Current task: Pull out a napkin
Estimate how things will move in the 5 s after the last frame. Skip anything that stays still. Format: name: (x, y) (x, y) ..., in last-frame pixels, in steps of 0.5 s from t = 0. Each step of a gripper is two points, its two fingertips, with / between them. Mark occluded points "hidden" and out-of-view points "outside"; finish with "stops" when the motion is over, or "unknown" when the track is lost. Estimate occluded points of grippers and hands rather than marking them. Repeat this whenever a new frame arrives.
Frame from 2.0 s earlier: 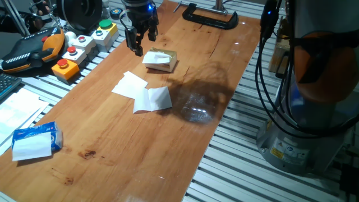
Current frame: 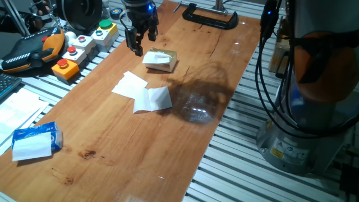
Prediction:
gripper: (139, 54)/(152, 40) (139, 54)/(152, 40) (139, 54)/(152, 40) (143, 54)/(150, 44) (146, 51)/(148, 48) stops

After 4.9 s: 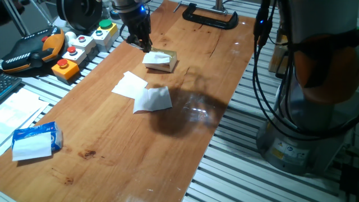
gripper: (147, 49)/(147, 49) (144, 51)/(145, 49) (141, 61)/(145, 50) (145, 65)/(149, 52) (151, 66)/(154, 54) (154, 66)/(157, 54) (156, 66)/(158, 54) (156, 63)/(157, 55) (156, 59)/(156, 57) (149, 60)/(151, 51) (148, 64)/(151, 54)

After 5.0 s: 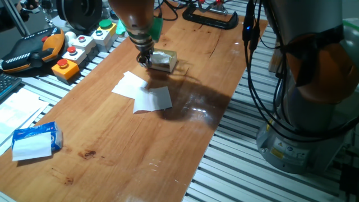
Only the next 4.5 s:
white napkin: (156, 58) (156, 58) (156, 58) (155, 57) (154, 55) (150, 56) (150, 54) (149, 58) (146, 91) (145, 93)
gold tissue pack: (160, 60) (160, 60) (160, 60) (160, 61) (158, 62) (151, 69) stops
gripper: (148, 64)/(151, 54) (150, 66)/(152, 55) (151, 63)/(152, 57) (150, 58)/(150, 57) (147, 51)/(147, 51) (144, 44)/(144, 44) (141, 38)/(141, 38) (138, 43)/(138, 43) (135, 53)/(140, 47) (133, 60)/(140, 52)

